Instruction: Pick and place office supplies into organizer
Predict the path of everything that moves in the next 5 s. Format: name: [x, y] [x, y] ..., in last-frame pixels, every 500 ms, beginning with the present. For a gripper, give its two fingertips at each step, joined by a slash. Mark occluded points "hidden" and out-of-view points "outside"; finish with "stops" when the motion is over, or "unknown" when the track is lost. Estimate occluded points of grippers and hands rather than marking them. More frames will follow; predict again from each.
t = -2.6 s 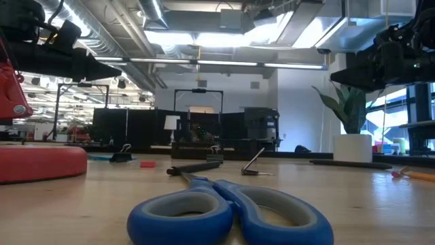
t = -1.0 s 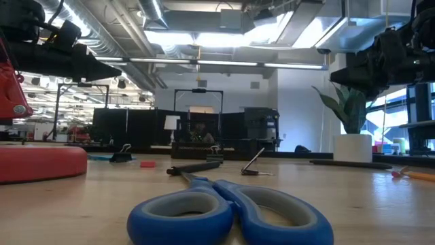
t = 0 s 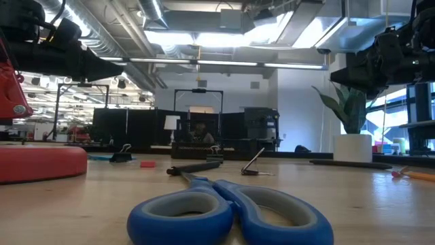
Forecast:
robot's left gripper: [123, 74]/[125, 71] [124, 78]/[125, 73] [131, 92]/[133, 87] [151, 91]/[152, 88] [168, 102]/[169, 100] [170, 118]/[171, 118] [171, 123]/[171, 123] [160, 124]/[161, 126] [153, 135]/[152, 140] [132, 139]/[131, 145] [131, 140]/[131, 146]

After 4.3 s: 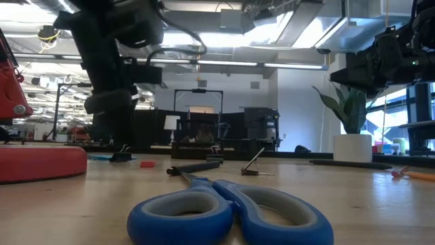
black binder clip: [121, 156] [121, 156] [121, 156] [121, 156] [121, 156] [123, 152] [145, 130] [172, 110] [188, 103] [191, 111] [190, 123]
robot's left gripper: [134, 139]/[133, 145] [131, 140]/[131, 145] [126, 152]/[125, 160] [127, 150]/[126, 158] [127, 152]/[126, 157] [129, 152]/[128, 152] [146, 133]/[146, 133] [177, 103]/[177, 103] [199, 92]/[199, 92] [190, 104]/[190, 104] [191, 112]/[191, 112]

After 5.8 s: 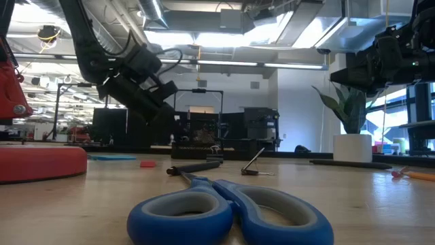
robot's left gripper: [187, 136]/[187, 136] [185, 140]/[185, 140] [185, 139]/[186, 139] [185, 137]/[187, 138] [194, 122]/[195, 123] [207, 110]/[206, 112] [208, 110]/[206, 115] [222, 129]/[221, 135] [216, 145]/[214, 153] stops

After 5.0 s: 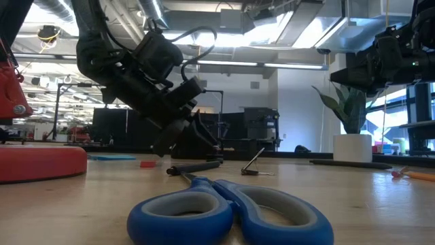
black binder clip: [215, 157] [215, 157] [215, 157] [215, 157] [216, 154] [210, 147] [199, 140] [188, 133] [185, 136] [183, 142] [181, 147]
robot's left gripper: [216, 145]/[216, 151] [216, 146]/[216, 150] [216, 147]/[215, 151] [216, 148]/[215, 150] [216, 147]/[216, 147] [214, 123]/[214, 123] [193, 116]/[193, 116] [186, 123]/[186, 123] [189, 121]/[189, 121] [187, 135]/[187, 135] [188, 138]/[188, 138]

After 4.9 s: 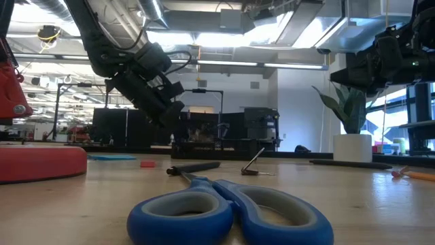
robot's left gripper: [188, 138]/[188, 138] [187, 135]/[189, 135] [199, 114]/[200, 113] [210, 103]/[209, 103] [218, 114]/[217, 114] [241, 119]/[239, 119] [250, 112]/[248, 112] [240, 133]/[235, 135] [238, 127]/[235, 129] [232, 118]/[230, 119] [243, 102]/[243, 100]

